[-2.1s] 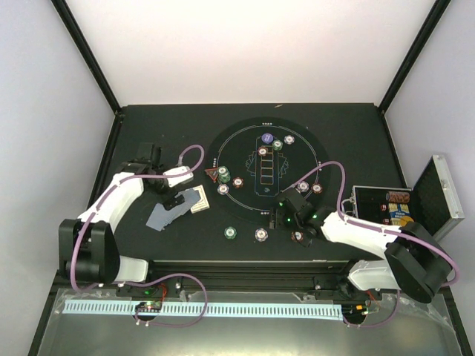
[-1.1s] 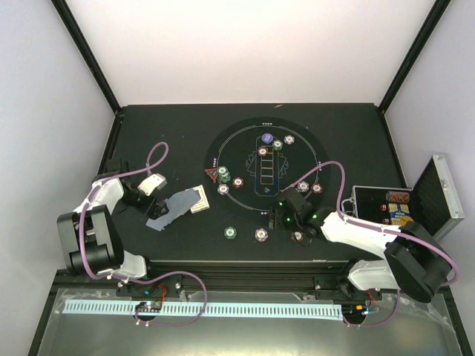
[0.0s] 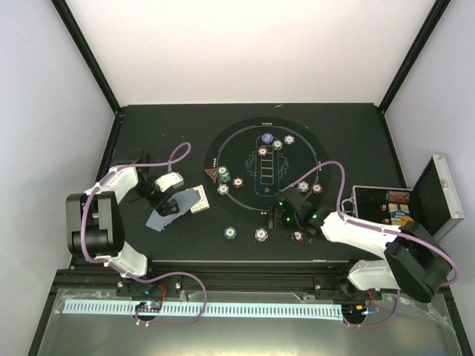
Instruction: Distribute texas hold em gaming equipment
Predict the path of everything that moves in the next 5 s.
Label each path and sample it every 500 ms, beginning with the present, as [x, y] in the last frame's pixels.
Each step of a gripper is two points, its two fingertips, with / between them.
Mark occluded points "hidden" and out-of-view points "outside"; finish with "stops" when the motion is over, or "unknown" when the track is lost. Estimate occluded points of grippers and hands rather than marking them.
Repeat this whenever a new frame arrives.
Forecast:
loose spread of blue-backed cards: [171, 210] [171, 210] [171, 210] [171, 210] [168, 210] [164, 211] [160, 213] [159, 216] [158, 219] stops
robot's left gripper: [166, 196]/[178, 211] [174, 194]/[184, 212] [177, 196]/[187, 213] [177, 194]/[187, 212] [178, 197]/[185, 211] [178, 197]/[184, 211] [191, 196]/[194, 213] [216, 203]/[214, 222] stops
robot's right gripper: [267, 217]/[284, 218] [266, 216]/[283, 217] [266, 217]/[283, 217] [267, 217]/[283, 217] [268, 217]/[282, 217] [267, 215]/[281, 216] [245, 209]/[258, 210] [219, 208]/[228, 211] [216, 209]/[219, 213] [217, 209]/[217, 211] [214, 209]/[215, 215]

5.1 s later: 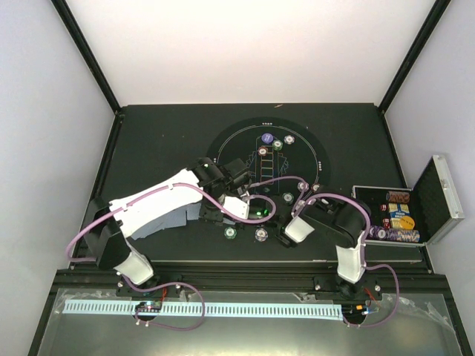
deck of blue-backed cards: hidden hidden hidden [209, 205] [212, 197] [214, 191] [213, 192] [212, 193] [214, 193] [217, 196] [214, 200]
blue-backed playing card: hidden hidden hidden [209, 205] [212, 197] [214, 191] [213, 192] [212, 193] [214, 193] [217, 196] [214, 200]
robot's left gripper: [218, 203]/[214, 222] [221, 194]/[215, 222] [217, 183]/[211, 214] [166, 173]/[173, 202] [171, 173]/[192, 189] [172, 172]/[195, 185] [171, 170]/[194, 182] [173, 169]/[197, 180] [175, 170]/[198, 180] [169, 159]/[183, 184] [207, 186]/[202, 217]
robot's right gripper: [212, 209]/[213, 214] [207, 204]/[207, 206] [207, 205]/[207, 206] [212, 203]/[212, 204] [216, 191]/[215, 193] [216, 187]/[216, 189] [216, 185]/[215, 186] [211, 186]/[210, 189] [210, 186]/[209, 188] [213, 188]/[213, 189] [208, 193]/[208, 194]

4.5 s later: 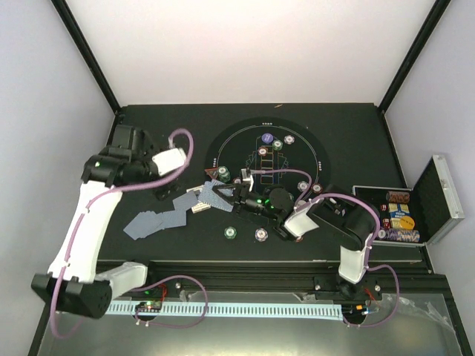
deck of blue-backed cards: [217, 196] [213, 200] [212, 203] [211, 203] [210, 202] [210, 201] [211, 201] [209, 201] [206, 201] [203, 200] [199, 197]
blue-backed playing card: [217, 196] [213, 200] [212, 203] [211, 203] [210, 202] [210, 201] [211, 201] [209, 201] [206, 201] [203, 200] [201, 197]
robot's left gripper: [170, 160]/[182, 187] [208, 186]/[203, 217] [211, 184]/[207, 213] [210, 191]/[206, 215] [210, 193]/[208, 211] [210, 188]/[206, 216] [212, 189]/[208, 213] [209, 193]/[206, 212] [204, 193]/[202, 212] [202, 192]/[201, 211] [196, 190]/[197, 209]
robot's right gripper: [213, 188]/[213, 190] [208, 193]/[208, 194] [205, 195]/[205, 196] [204, 196]/[204, 197] [202, 196]/[203, 200] [203, 197]/[203, 198] [203, 197]/[203, 199] [202, 197]/[203, 199] [207, 195]/[209, 200] [201, 198]/[205, 203] [208, 199]/[211, 202]

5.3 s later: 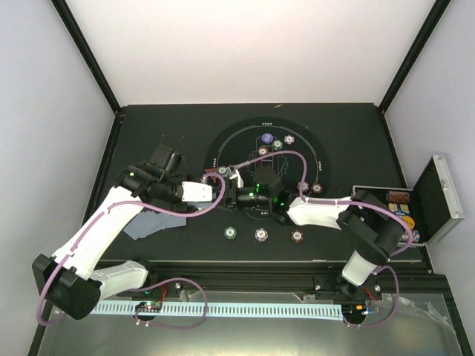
deck of blue-backed cards: [199, 197] [199, 197] [199, 198] [199, 199] [197, 198] [195, 198] [191, 197] stops
blue-backed playing card: [201, 197] [204, 196] [212, 196] [219, 195] [225, 192] [226, 182] [216, 161] [213, 161] stops
blue-backed playing card: hidden hidden hidden hidden [198, 198] [196, 197] [192, 197] stops
robot's left gripper: [197, 190]/[197, 209] [197, 190]/[197, 209] [196, 192]/[197, 211] [195, 192]/[196, 211] [192, 192]/[194, 210] [188, 192]/[191, 210] [184, 192]/[187, 211] [181, 192]/[184, 211] [179, 192]/[183, 210] [183, 192]/[186, 210] [184, 192]/[187, 210]
robot's right gripper: [203, 197]/[208, 202] [199, 200]/[203, 203] [210, 199]/[213, 201] [219, 198]/[220, 198] [223, 194]/[223, 195] [230, 184]/[231, 184] [216, 159]/[216, 159] [213, 153]/[216, 155] [229, 152]/[237, 155] [212, 185]/[221, 190] [199, 198]/[206, 202]

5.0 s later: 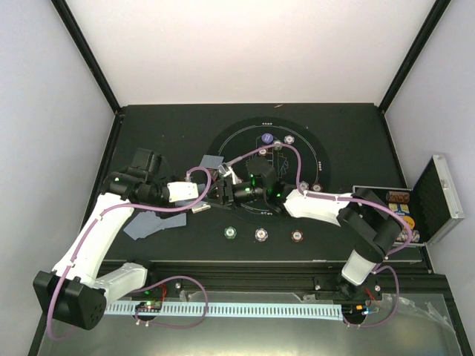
blue-backed playing card: [191, 196] [192, 196] [193, 196] [193, 196] [196, 196] [203, 195] [212, 189] [242, 156] [267, 129] [267, 135] [267, 135]
robot's right gripper: [199, 198]/[206, 202] [191, 201]/[199, 206] [201, 199]/[205, 202] [202, 197]/[208, 201] [194, 197]/[199, 201] [206, 196]/[209, 198] [218, 188]/[218, 188] [256, 149]/[256, 149] [271, 130]/[271, 130] [276, 129]/[282, 134] [255, 154]/[267, 161]

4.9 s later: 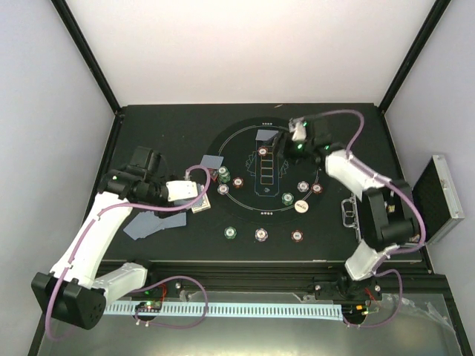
blue-backed playing card: [188, 196] [188, 197] [188, 197] [188, 198] [190, 198] [192, 198] [193, 198] [200, 197] [211, 196] [232, 198] [261, 204]
robot's right gripper: [264, 145]/[276, 152] [215, 198]/[224, 204] [197, 200]/[205, 206] [182, 201]/[189, 208] [192, 200]/[196, 206] [197, 198]/[201, 203] [185, 200]/[190, 205] [198, 198]/[201, 202] [208, 195]/[209, 196] [239, 183]/[239, 183] [272, 200]/[272, 200]

